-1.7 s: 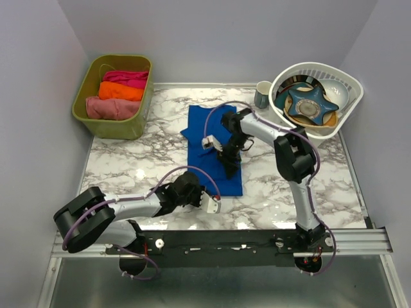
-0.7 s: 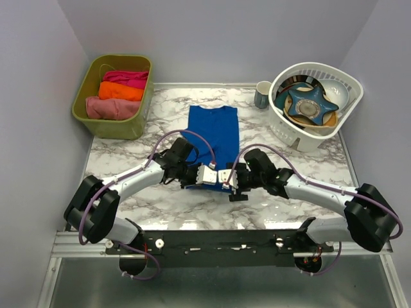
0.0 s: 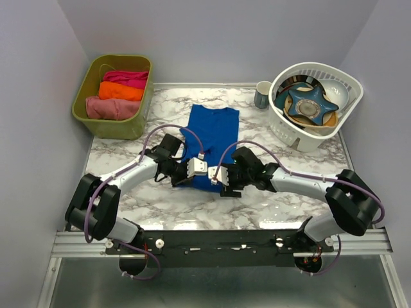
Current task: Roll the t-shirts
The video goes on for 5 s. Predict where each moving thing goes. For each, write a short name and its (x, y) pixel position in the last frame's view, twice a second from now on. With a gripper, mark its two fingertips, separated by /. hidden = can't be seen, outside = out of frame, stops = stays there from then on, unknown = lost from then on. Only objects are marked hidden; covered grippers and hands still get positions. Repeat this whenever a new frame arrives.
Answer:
blue t-shirt: (211, 148) (212, 147) (212, 147) (212, 148) (212, 153) stops
robot's left gripper: (192, 185)/(192, 185) (203, 181)/(203, 181) (203, 180)/(203, 180) (203, 181)/(203, 181) (202, 189)/(202, 189) (199, 191)/(199, 191) (197, 184)/(197, 184) (195, 180)/(196, 182) (192, 180)/(191, 193) (196, 185)/(196, 200) (201, 184)/(199, 195)
robot's right gripper: (223, 193)/(222, 175) (219, 192)/(222, 171) (220, 193)/(221, 173) (225, 188)/(225, 183) (229, 182)/(229, 182) (230, 190)/(230, 190) (227, 181)/(227, 181) stops

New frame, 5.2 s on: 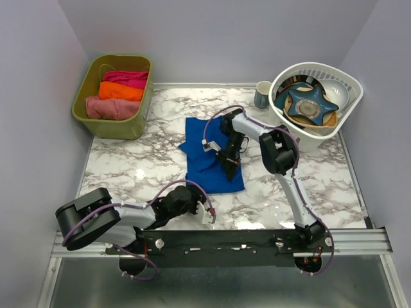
robot's left gripper: (201, 187)/(200, 191) (202, 189)/(202, 189) (201, 190)/(201, 190) (199, 191)/(199, 191) (198, 185)/(198, 185) (199, 176)/(199, 176) (198, 169)/(198, 169) (184, 152)/(186, 154) (195, 170)/(196, 188) (200, 171)/(200, 185) (202, 166)/(200, 172)
robot's right gripper: (229, 181)/(230, 180) (231, 181)/(232, 175) (238, 188)/(237, 173) (229, 194)/(224, 177) (224, 186)/(224, 184) (227, 177)/(227, 176) (225, 173)/(225, 172) stops

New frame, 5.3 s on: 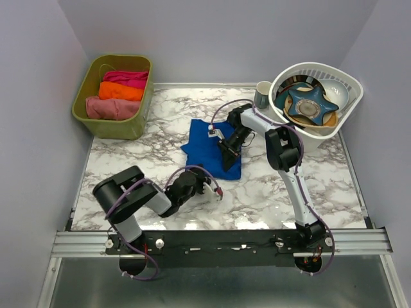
blue t-shirt: (213, 150) (214, 152) (213, 155) (213, 157) (212, 159) (214, 167) (216, 175) (216, 178) (215, 175) (215, 172) (215, 171)
robot's left gripper: (201, 167)/(201, 167) (202, 174)/(202, 174) (201, 176)/(201, 176) (202, 178)/(202, 178) (199, 180)/(199, 180) (206, 181)/(206, 181) (206, 194)/(206, 194) (204, 194)/(204, 194) (192, 181)/(193, 185) (189, 166)/(189, 181) (200, 183)/(199, 199)
robot's right gripper: (224, 172)/(225, 171) (239, 168)/(242, 154) (237, 197)/(233, 175) (230, 185)/(228, 163) (227, 175)/(226, 173) (231, 183)/(231, 182) (237, 189)/(237, 189) (235, 188)/(235, 187) (231, 183)/(231, 183) stops

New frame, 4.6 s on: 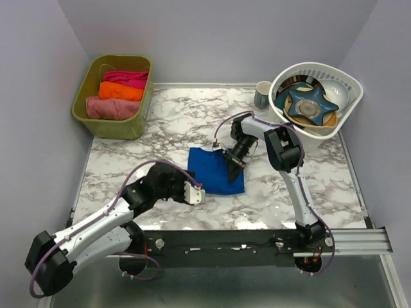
blue t-shirt: (215, 171) (215, 171) (216, 172) (220, 173) (221, 179) (219, 181) (214, 184) (216, 187) (224, 182) (228, 180) (230, 180)
robot's left gripper: (193, 173)/(193, 189) (201, 183)/(199, 198) (201, 182)/(201, 190) (203, 180)/(203, 180) (202, 190)/(202, 190) (201, 191)/(201, 191) (198, 193)/(198, 193) (203, 191)/(203, 191) (208, 177)/(208, 178) (197, 152)/(200, 159) (208, 178)/(207, 194)
robot's right gripper: (231, 183)/(231, 184) (231, 184)/(231, 184) (231, 184)/(231, 184) (233, 178)/(236, 176) (244, 194)/(242, 172) (231, 204)/(229, 181) (227, 198)/(227, 190) (235, 188)/(235, 187) (239, 186)/(239, 186) (244, 186)/(244, 186) (244, 184)/(244, 185)

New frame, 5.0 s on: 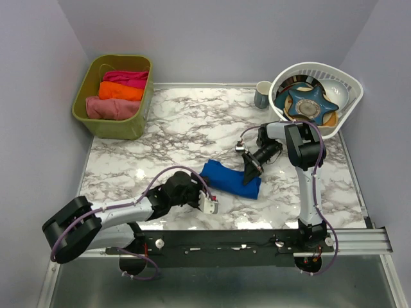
blue t-shirt: (230, 180) (231, 180) (236, 180) (231, 194) (227, 203) (226, 201) (222, 197) (220, 193) (218, 189) stops
robot's left gripper: (208, 178)/(207, 194) (220, 173)/(218, 184) (224, 177)/(224, 177) (216, 202)/(216, 202) (215, 200)/(215, 200) (215, 200)/(215, 200) (214, 197)/(214, 197) (207, 187)/(207, 188) (197, 158)/(201, 176) (217, 179)/(215, 201) (223, 186)/(220, 205)
robot's right gripper: (244, 184)/(244, 185) (244, 183)/(244, 183) (244, 179)/(248, 179) (260, 178)/(268, 161) (263, 201)/(263, 176) (253, 219)/(246, 197) (245, 211)/(243, 191) (238, 197)/(238, 195) stops

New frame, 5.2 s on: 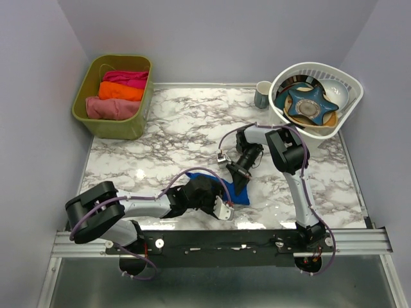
blue t-shirt: (220, 189) (222, 185) (227, 182) (211, 146) (152, 79) (108, 86) (114, 100) (118, 109) stops
robot's left gripper: (223, 186)/(220, 202) (227, 184)/(225, 192) (230, 184)/(229, 186) (214, 142)/(214, 145) (147, 75)/(148, 78) (100, 84)/(101, 88) (109, 100)/(109, 104) (117, 111)/(117, 115) (120, 115)/(120, 119) (121, 120)/(120, 124) (122, 122)/(122, 126)
robot's right gripper: (236, 196)/(236, 196) (237, 195)/(238, 195) (240, 182)/(243, 179) (262, 164)/(266, 149) (265, 177)/(271, 163) (266, 184)/(271, 171) (267, 186)/(273, 175) (269, 185)/(274, 172) (271, 184)/(277, 170) (273, 184)/(280, 170) (274, 185)/(281, 171)

